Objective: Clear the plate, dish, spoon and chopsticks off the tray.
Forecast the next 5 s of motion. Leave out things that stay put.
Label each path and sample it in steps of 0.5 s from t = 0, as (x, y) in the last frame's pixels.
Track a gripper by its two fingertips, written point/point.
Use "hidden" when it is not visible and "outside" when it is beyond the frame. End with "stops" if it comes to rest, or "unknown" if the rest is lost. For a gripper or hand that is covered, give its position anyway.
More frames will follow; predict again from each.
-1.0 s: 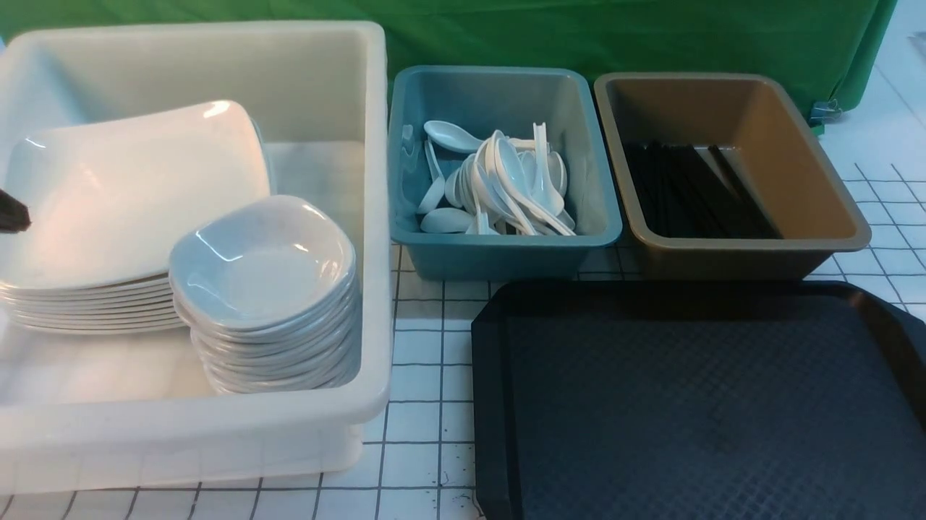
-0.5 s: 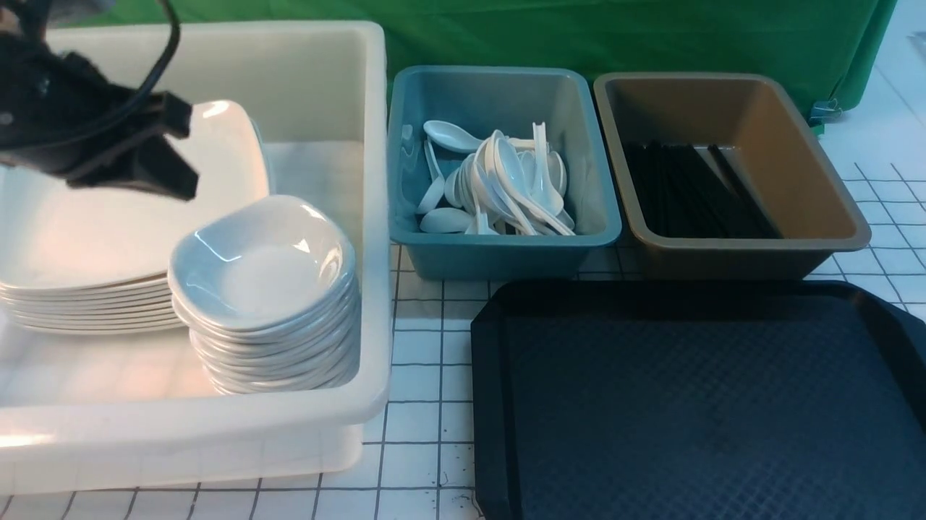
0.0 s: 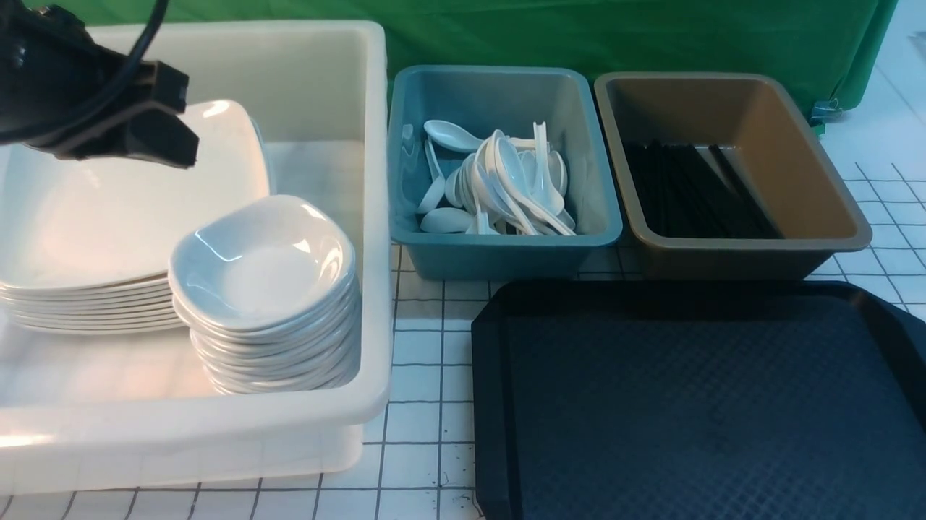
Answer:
robot's left gripper: (183, 142)/(183, 142) (178, 126)/(179, 126) (179, 144)/(181, 144) (149, 146)/(150, 146) outside outside outside outside outside outside outside

